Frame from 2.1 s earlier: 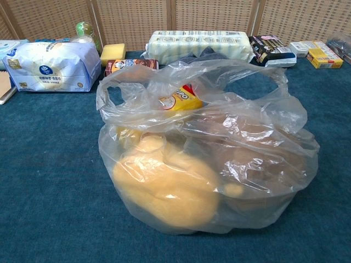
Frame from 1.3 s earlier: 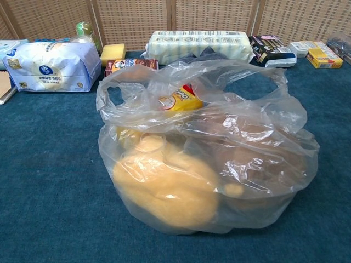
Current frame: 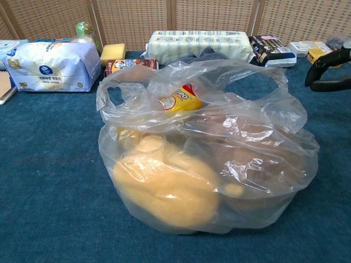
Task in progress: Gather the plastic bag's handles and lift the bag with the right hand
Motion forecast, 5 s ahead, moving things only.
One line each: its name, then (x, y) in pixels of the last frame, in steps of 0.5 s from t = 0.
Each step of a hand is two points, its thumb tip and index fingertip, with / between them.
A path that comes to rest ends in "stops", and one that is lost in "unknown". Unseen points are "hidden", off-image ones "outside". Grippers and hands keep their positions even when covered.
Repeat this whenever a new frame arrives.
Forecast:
translucent plastic bag: (207, 147) (207, 147) (209, 142) (211, 137) (212, 130) (211, 129) (213, 127) (210, 117) (205, 110) (207, 110) (208, 110)
right robot hand: (312, 87)/(307, 84) (288, 102)/(291, 94) (262, 72)/(267, 73) (239, 37)/(236, 55) (232, 2)/(234, 20) (244, 4)/(241, 11) (259, 3)/(260, 18) outside outside outside outside

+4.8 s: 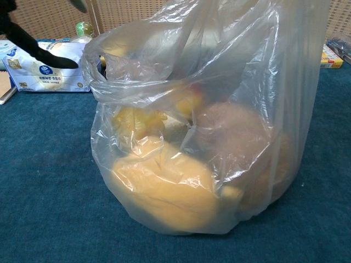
translucent plastic bag: (207, 111) (210, 110) (207, 107) (204, 105) (208, 106) (214, 107) (215, 107) (217, 107) (218, 107) (216, 108) (216, 109)
left robot hand: (77, 66)/(84, 11) (127, 53)/(144, 27) outside outside outside outside outside outside outside outside outside

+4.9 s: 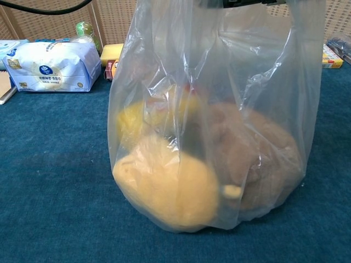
translucent plastic bag: (216, 109) (214, 107) (214, 110) (213, 111) (214, 111) (215, 111) (217, 109) (218, 107) (219, 107) (221, 107) (228, 101)
yellow plush toy: (170, 185) (170, 185) (170, 185) (170, 185) (170, 185) (172, 183) (174, 181) (175, 180) (175, 180) (177, 177) (186, 165)
brown plush toy: (249, 156) (249, 156) (249, 156) (249, 156) (249, 156) (250, 156) (251, 156) (252, 156) (252, 156) (252, 155) (259, 149)
yellow snack packet: (160, 116) (160, 116) (160, 116) (160, 116) (160, 116) (160, 116) (160, 116) (160, 116) (160, 116) (160, 116) (171, 108)

